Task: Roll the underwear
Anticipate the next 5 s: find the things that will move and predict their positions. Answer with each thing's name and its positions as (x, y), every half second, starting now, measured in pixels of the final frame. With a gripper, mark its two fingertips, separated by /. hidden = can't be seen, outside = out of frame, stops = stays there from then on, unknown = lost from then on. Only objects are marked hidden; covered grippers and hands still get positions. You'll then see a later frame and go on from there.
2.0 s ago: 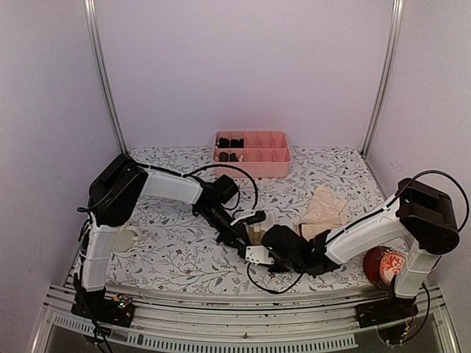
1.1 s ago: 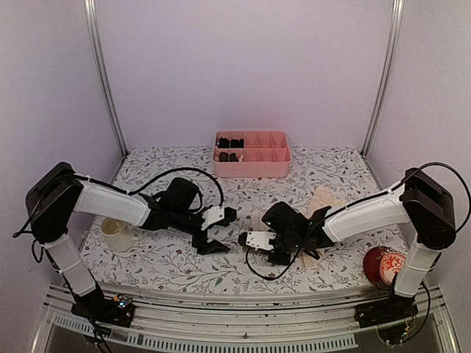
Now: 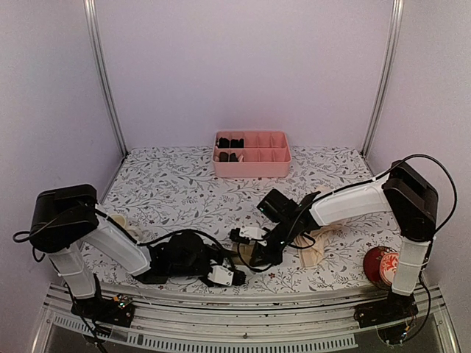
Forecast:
olive underwear with pale waistband: (254, 242) (256, 242) (258, 242) (258, 238) (260, 237) (259, 237) (258, 236) (254, 235) (248, 235) (244, 237) (240, 238)
robot's left gripper: (239, 254)/(235, 273) (239, 258)/(239, 260) (247, 255)/(246, 257) (246, 249)/(245, 252) (247, 247)/(246, 249) (246, 247)/(245, 249) (244, 248)/(244, 249) (242, 245)/(240, 253) (224, 216)/(226, 240) (223, 227)/(223, 250) (230, 241)/(228, 261)
robot's right gripper: (252, 265)/(252, 264) (252, 265)/(252, 263) (271, 249)/(278, 229) (282, 220)/(303, 194) (262, 256)/(270, 227) (259, 256)/(262, 233) (258, 252)/(259, 240) (255, 251)/(255, 248) (248, 250)/(249, 248) (246, 248)/(246, 246) (241, 252)/(241, 250)

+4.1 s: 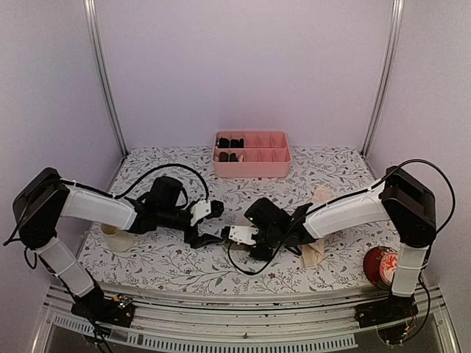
olive underwear with pale waistband: (247, 235) (242, 237) (240, 238) (241, 239) (246, 241) (253, 240) (258, 238) (260, 236) (261, 236) (260, 236) hidden
robot's left gripper: (220, 216)/(222, 241) (227, 233)/(226, 255) (231, 244)/(229, 262) (232, 237)/(231, 254) (234, 245)/(234, 250) (244, 246)/(243, 250) (248, 244)/(247, 248) stops
robot's right gripper: (247, 249)/(247, 247) (243, 249)/(244, 246) (241, 253)/(241, 251) (241, 253)/(242, 251) (243, 255)/(245, 248) (275, 223)/(290, 201) (272, 225)/(289, 195) (254, 260)/(256, 238) (260, 255)/(261, 238) (260, 251)/(261, 238) (260, 247)/(260, 243)

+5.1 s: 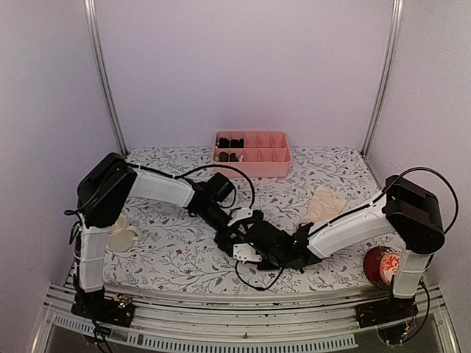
olive underwear with pale waistband: hidden hidden (252, 239) (248, 240) (247, 241) (252, 243) (257, 241) (260, 238) stops
robot's left gripper: (248, 239)/(246, 255) (231, 228)/(231, 251) (227, 235)/(225, 257) (235, 240)/(233, 262) (237, 247)/(236, 253) (240, 246)/(239, 250) (246, 243)/(246, 247) (248, 244)/(247, 246) (249, 245)/(248, 247) (248, 245)/(248, 247) (243, 239)/(241, 252)
robot's right gripper: (258, 249)/(258, 245) (259, 248)/(259, 245) (256, 250)/(257, 247) (246, 255)/(247, 252) (245, 256)/(246, 253) (260, 253)/(267, 236) (283, 233)/(297, 211) (259, 253)/(268, 222) (259, 256)/(260, 237) (259, 249)/(259, 239) (256, 245)/(257, 241)

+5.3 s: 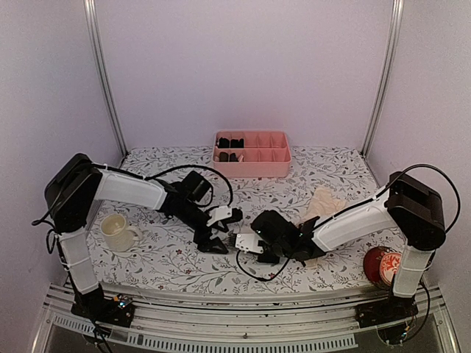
olive underwear with pale waistband: (258, 238) (258, 240) (258, 241) hidden (256, 244) (257, 245) (259, 246) (263, 245) (267, 244) stops
robot's left gripper: (228, 231)/(227, 252) (234, 236)/(232, 260) (239, 239)/(237, 261) (248, 240)/(245, 259) (235, 234)/(235, 262) (238, 239)/(235, 267) (245, 241)/(244, 259) (252, 248)/(251, 253) (254, 243)/(253, 247) stops
robot's right gripper: (255, 245)/(256, 242) (256, 248)/(256, 244) (254, 250)/(255, 247) (257, 251)/(257, 248) (258, 251)/(259, 248) (258, 255)/(258, 252) (258, 256)/(258, 253) (267, 257)/(269, 247) (272, 262)/(277, 238) (262, 233)/(267, 211) (269, 238)/(275, 224)

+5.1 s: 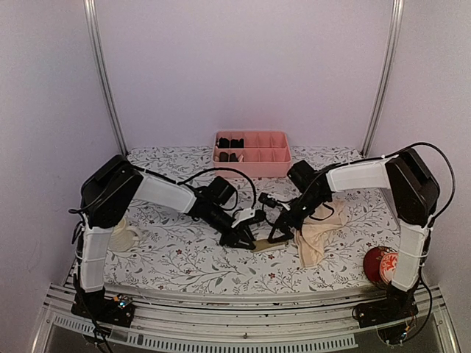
olive underwear with pale waistband: (269, 245) (270, 245) (272, 246) (274, 234) (284, 221) (300, 208) (310, 200) (307, 195) (289, 178) (250, 174) (230, 179)
pink divided organizer box: (252, 154) (252, 154) (252, 154) (252, 154) (252, 154) (252, 154) (252, 154) (249, 162) (242, 185) (237, 204) (235, 207)
robot's left gripper: (254, 244)/(253, 249) (257, 244)/(256, 249) (257, 243)/(257, 249) (249, 234)/(249, 253) (221, 170)/(229, 195) (216, 159)/(223, 181) (220, 158)/(223, 180) (224, 173)/(223, 183) (226, 216)/(225, 224) (223, 238)/(220, 255) (202, 184)/(210, 215)
robot's right gripper: (269, 241)/(276, 228) (268, 242)/(273, 236) (271, 249)/(273, 247) (272, 247)/(273, 246) (290, 209)/(292, 208) (313, 204)/(315, 203) (310, 205)/(312, 203) (311, 203)/(314, 202) (296, 178)/(298, 177) (248, 178)/(251, 177) (234, 186)/(236, 185)

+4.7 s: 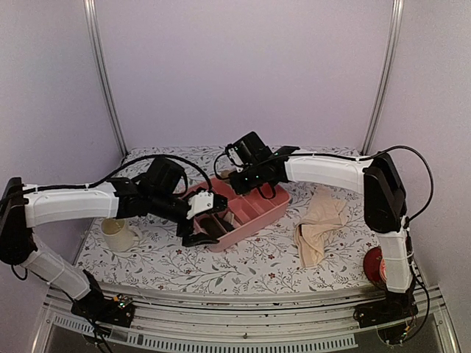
olive underwear with pale waistband: (231, 177) (228, 181) hidden hidden hidden hidden hidden hidden hidden (229, 192) hidden
robot's left gripper: (219, 210)/(218, 242) (178, 168)/(196, 191) (164, 167)/(185, 183) (166, 170)/(186, 185) (167, 170)/(187, 185) (168, 170)/(188, 185) (169, 170)/(188, 185) (171, 172)/(189, 187) (174, 175)/(191, 190) (204, 184)/(215, 212) (253, 209)/(258, 240)
robot's right gripper: (235, 183)/(237, 182) (231, 186)/(233, 185) (225, 191)/(227, 190) (224, 194)/(230, 192) (222, 194)/(230, 190) (220, 194)/(231, 188) (226, 190)/(231, 187) (228, 195)/(230, 194) (222, 195)/(234, 189) (270, 182)/(299, 168) (321, 202)/(350, 194)

